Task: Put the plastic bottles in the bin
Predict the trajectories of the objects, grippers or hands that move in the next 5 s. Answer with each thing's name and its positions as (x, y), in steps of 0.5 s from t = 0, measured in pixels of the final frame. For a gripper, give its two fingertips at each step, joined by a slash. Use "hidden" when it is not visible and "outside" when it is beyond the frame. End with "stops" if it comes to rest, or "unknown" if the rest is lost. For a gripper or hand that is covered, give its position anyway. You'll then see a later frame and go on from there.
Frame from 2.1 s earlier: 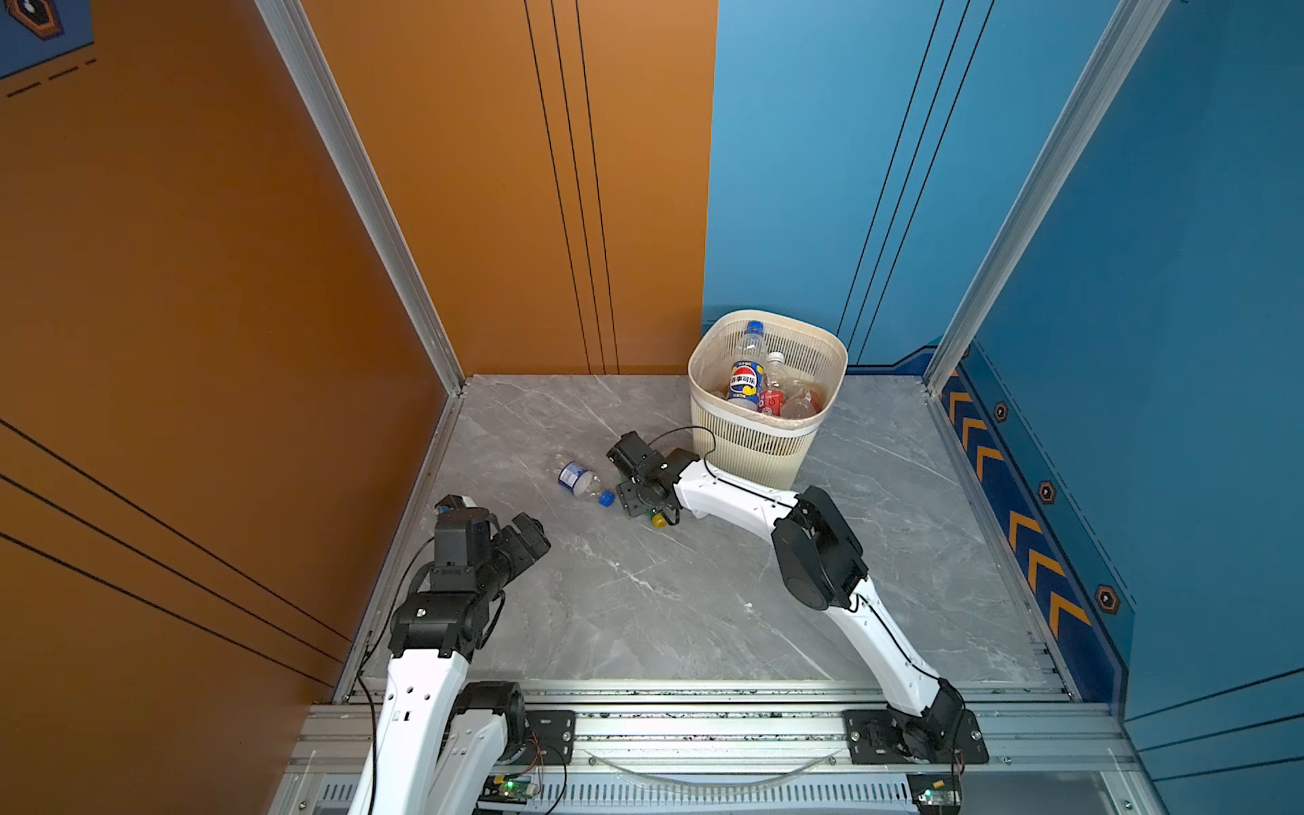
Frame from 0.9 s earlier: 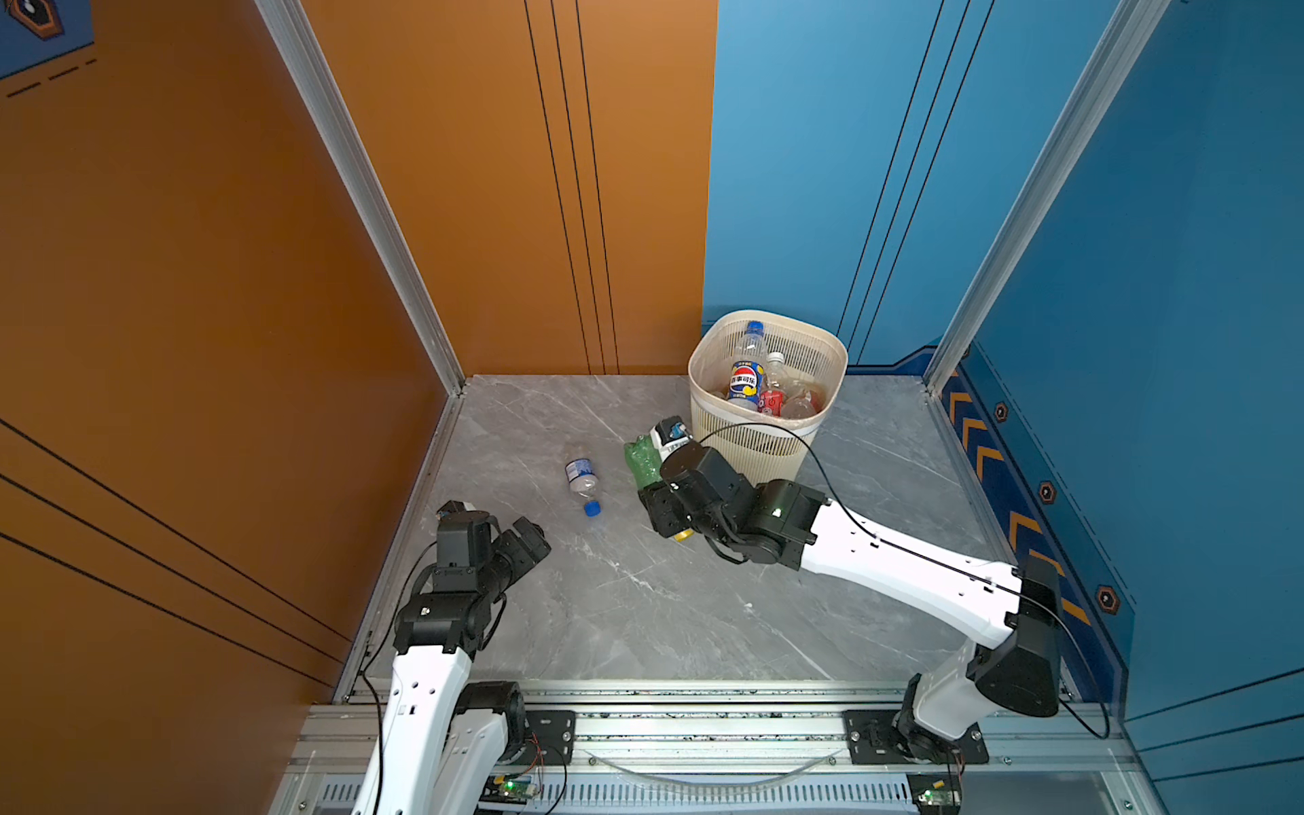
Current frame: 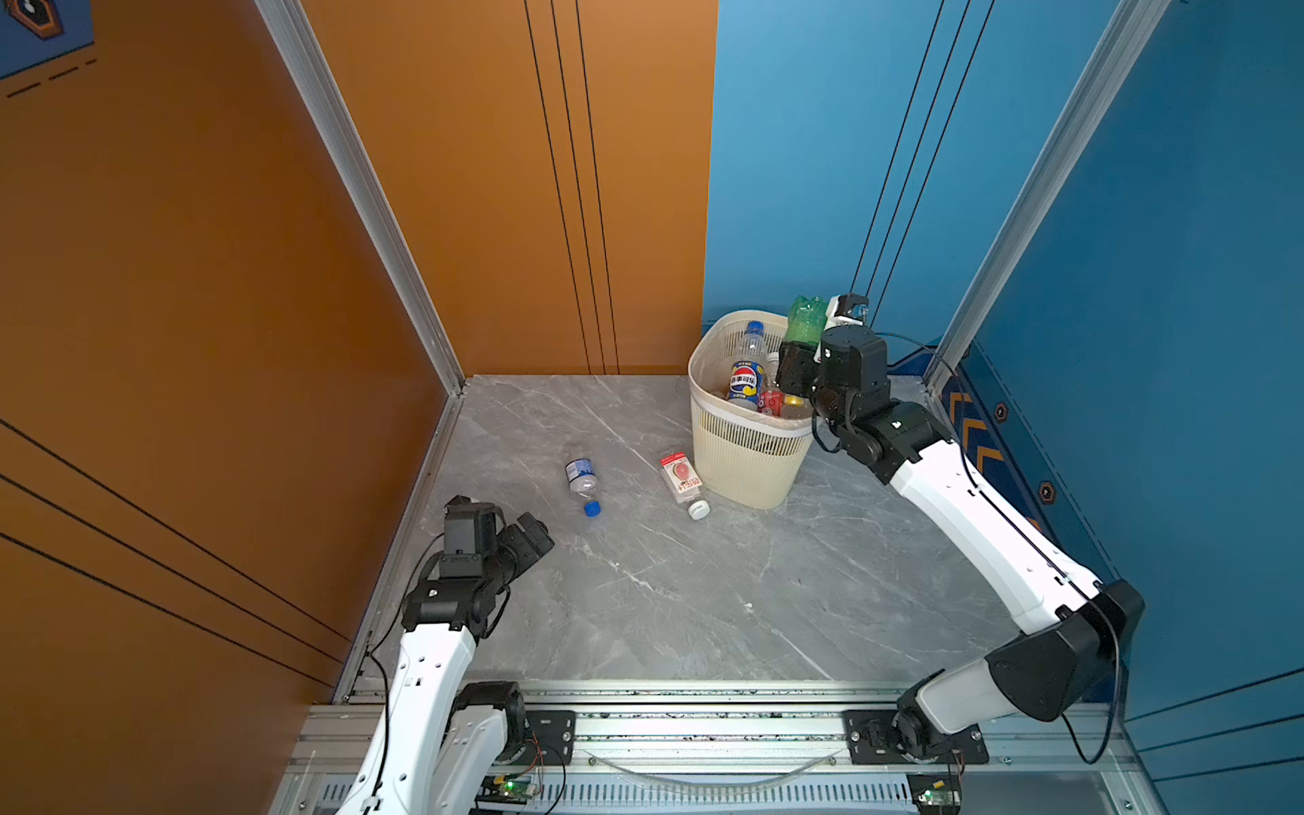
green plastic bottle: (801, 344) (778, 383) stops
clear bottle with blue cap and label: (581, 479) (581, 479) (581, 479) (581, 479) (582, 479) (590, 453) (624, 417) (669, 395) (713, 374) stops
robot's left gripper: (502, 562)/(543, 527) (504, 551)/(545, 518) (519, 529)/(560, 498) (548, 492)/(586, 469) (574, 488)/(601, 474) (579, 478)/(601, 467) (630, 353)/(656, 349) (699, 323)/(725, 325) (702, 334)/(744, 336) (673, 338)/(724, 341) (554, 486)/(604, 475)
robot's right gripper: (785, 346)/(816, 353) (794, 337)/(850, 353) (854, 435)/(908, 458) (863, 452)/(916, 478) (884, 453)/(938, 482) (879, 454)/(931, 483) (878, 455)/(930, 483) (883, 456)/(934, 484) (886, 456)/(938, 485) (885, 457)/(937, 485) (849, 464)/(900, 487)

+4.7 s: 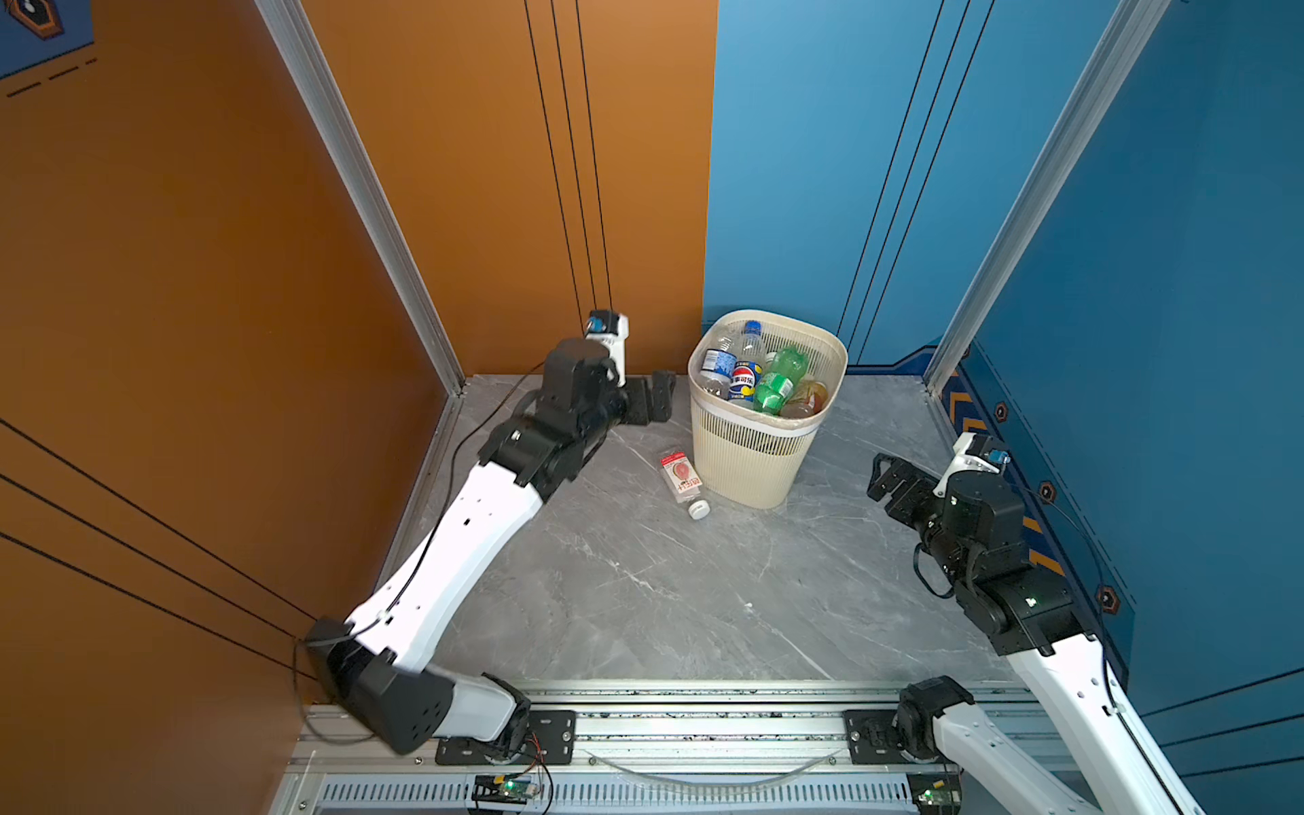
red-labelled bottle with white cap: (685, 483) (685, 483) (685, 483) (685, 483) hidden hidden (663, 475) (658, 424) (722, 381) (814, 347) (803, 383)
robot's left gripper: (617, 377)/(672, 378) (542, 485)/(593, 472) (520, 502)/(570, 484) (505, 517)/(554, 495) stops
robot's right gripper: (878, 458)/(929, 486) (808, 475)/(862, 490) (692, 509)/(748, 502) (667, 506)/(718, 500) (659, 487)/(706, 481) (652, 485)/(696, 478) (650, 481)/(680, 475) (625, 451)/(658, 442) (706, 395)/(747, 390) (794, 347)/(833, 353) (783, 348)/(839, 358)

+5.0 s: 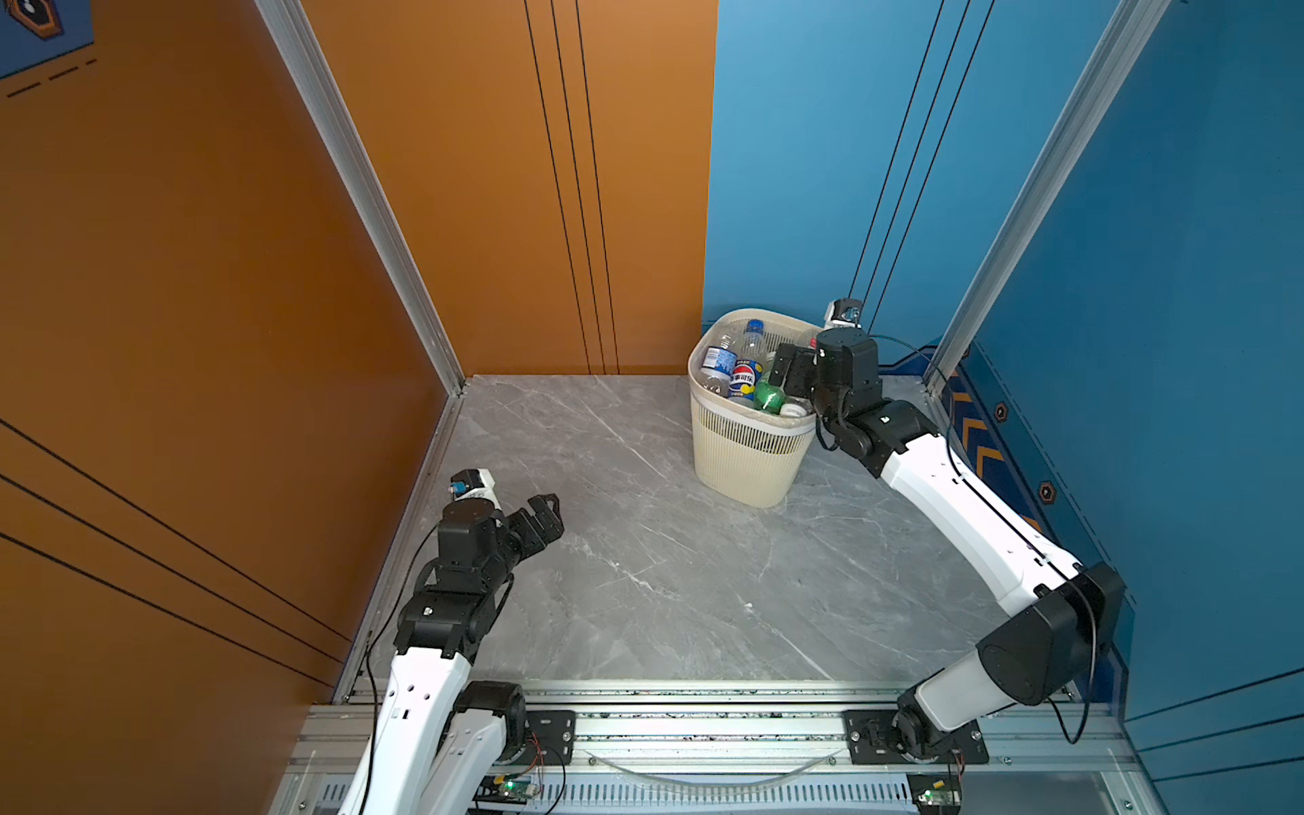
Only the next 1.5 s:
robot's left gripper: (511, 522)/(556, 499) (510, 519)/(555, 495) (485, 531)/(538, 517) (502, 506)/(550, 500)
robot's right gripper: (781, 348)/(838, 358) (847, 355)/(907, 373) (851, 522)/(910, 525) (849, 501)/(902, 506)

